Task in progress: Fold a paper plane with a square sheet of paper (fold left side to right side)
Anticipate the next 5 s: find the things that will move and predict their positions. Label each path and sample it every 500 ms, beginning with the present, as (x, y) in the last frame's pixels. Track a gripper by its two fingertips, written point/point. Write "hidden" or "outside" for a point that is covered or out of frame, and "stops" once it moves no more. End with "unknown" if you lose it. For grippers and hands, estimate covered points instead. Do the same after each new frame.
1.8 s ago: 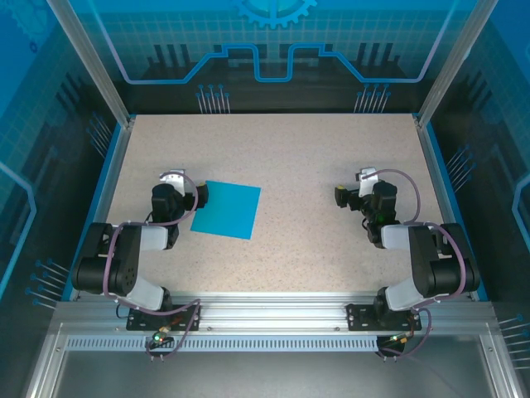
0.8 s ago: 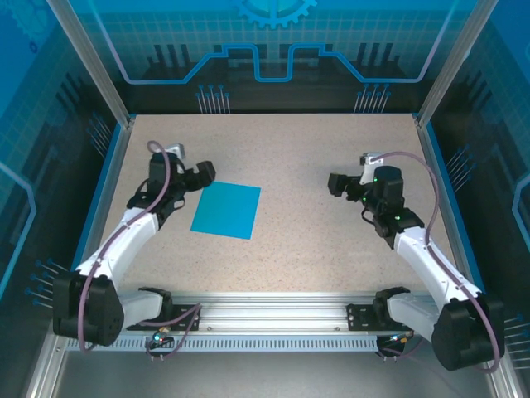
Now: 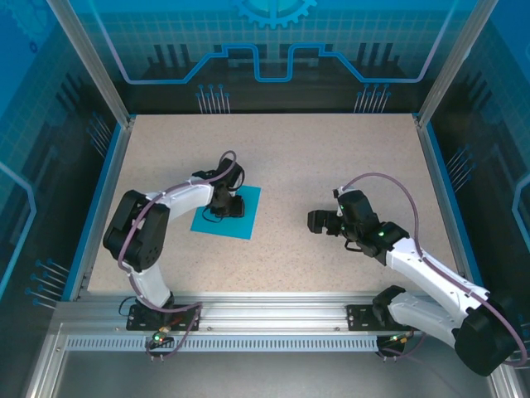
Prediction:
blue square paper sheet: (227, 209) (234, 211) (264, 215) (266, 216) (269, 217) (269, 217) (271, 217) (268, 216) (271, 210) (287, 196) (295, 189)
robot's left gripper: (230, 214)/(239, 214) (238, 219)/(246, 219) (268, 223)/(275, 223) (270, 216)/(280, 215) (246, 217)/(256, 214) (244, 224)/(254, 222) (245, 224)/(255, 222) (247, 224)/(256, 221) (239, 219)/(253, 214) (231, 191)/(248, 187) (242, 174)/(252, 179)
robot's right gripper: (313, 217)/(341, 216) (314, 217)/(342, 217) (314, 219)/(342, 219) (312, 222)/(340, 222) (290, 204)/(317, 202) (280, 201)/(307, 199) (276, 205)/(303, 202) (271, 214)/(292, 210) (272, 210)/(280, 208) (286, 189)/(292, 186) (296, 187)/(300, 182)

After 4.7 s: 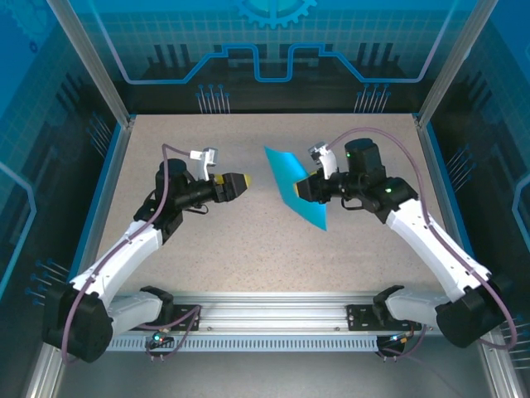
blue square paper sheet: (297, 187) (293, 190) (289, 191) (290, 195) (285, 212) (280, 229) (277, 229) (277, 229) (281, 229) (284, 229) (286, 228)
robot's left gripper: (235, 179)/(249, 179) (246, 174)/(254, 181) (263, 179)/(264, 186) (263, 187)/(263, 187) (265, 201)/(266, 201) (259, 222)/(260, 222) (255, 222)/(256, 222) (257, 221)/(259, 221) (264, 222)/(274, 219) (271, 220)/(278, 216) (274, 219)/(275, 218)
robot's right gripper: (294, 186)/(300, 182) (297, 189)/(299, 184) (296, 188)/(299, 182) (301, 186)/(307, 176) (306, 200)/(324, 192) (308, 219)/(321, 218) (301, 228)/(301, 228) (299, 232)/(299, 232) (298, 232)/(298, 232) (298, 231)/(298, 231) (291, 215)/(300, 216)

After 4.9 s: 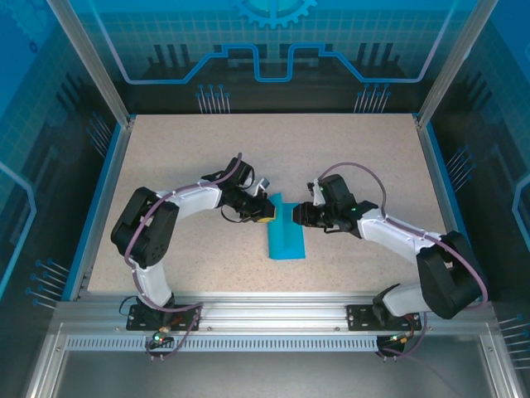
robot's left gripper: (274, 219)/(275, 218) (275, 219)/(275, 219) (274, 219)/(276, 219) (263, 221)/(273, 218) (268, 227)/(280, 225) (269, 230)/(281, 228) stops
robot's right gripper: (294, 216)/(301, 217) (282, 218)/(290, 221) (283, 219)/(283, 219) (295, 223)/(295, 223) (300, 228)/(300, 228) (301, 229)/(302, 229) (305, 219)/(317, 220) (317, 217)/(335, 222) (315, 217)/(335, 223) stops

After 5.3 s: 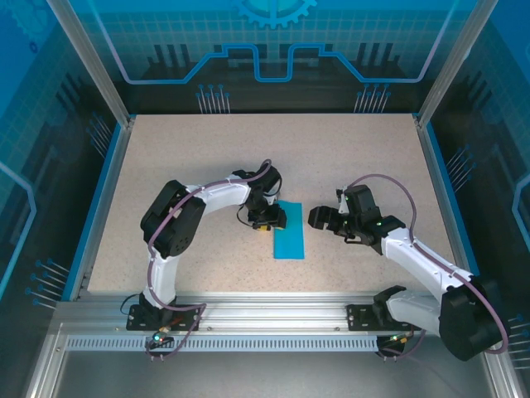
robot's right gripper: (311, 218)/(332, 224) (311, 218)/(332, 224) (311, 219)/(332, 225) (310, 220)/(331, 226) (303, 227)/(307, 228) (310, 220)/(315, 222) (313, 220)/(318, 222) (310, 222)/(315, 223) (308, 224)/(313, 225) (301, 226)/(304, 227) (297, 226)/(301, 227)

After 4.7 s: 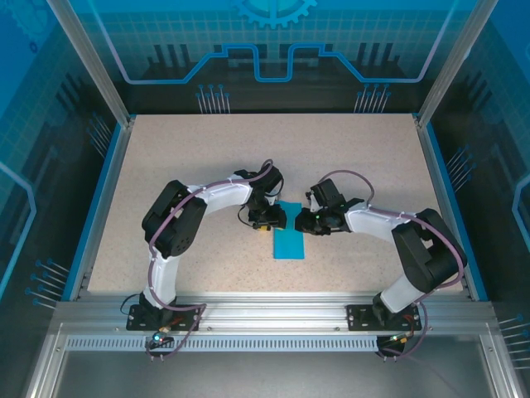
robot's left gripper: (268, 230)/(281, 230) (268, 230)/(281, 230) (268, 230)/(281, 230) (268, 230)/(281, 230) (268, 230)/(281, 230) (265, 225)/(281, 224) (284, 226)/(288, 225) (278, 236)/(281, 235) (267, 233)/(270, 233) (282, 231)/(285, 230) (282, 235)/(285, 234)

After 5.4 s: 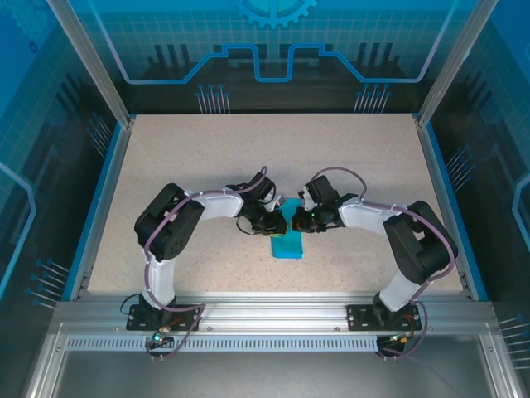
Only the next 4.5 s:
robot's left gripper: (282, 235)/(285, 235) (282, 235)/(285, 235) (281, 237)/(284, 236) (277, 247)/(280, 247) (274, 255)/(277, 255) (269, 258)/(273, 258) (278, 236)/(282, 236) stops
robot's right gripper: (293, 227)/(293, 227) (287, 220)/(287, 220) (288, 220)/(288, 220) (287, 220)/(287, 220) (287, 220)/(287, 220) (287, 220)/(287, 220) (287, 220)/(287, 220) (286, 219)/(287, 220) (292, 219)/(295, 220) (292, 248)/(293, 249)

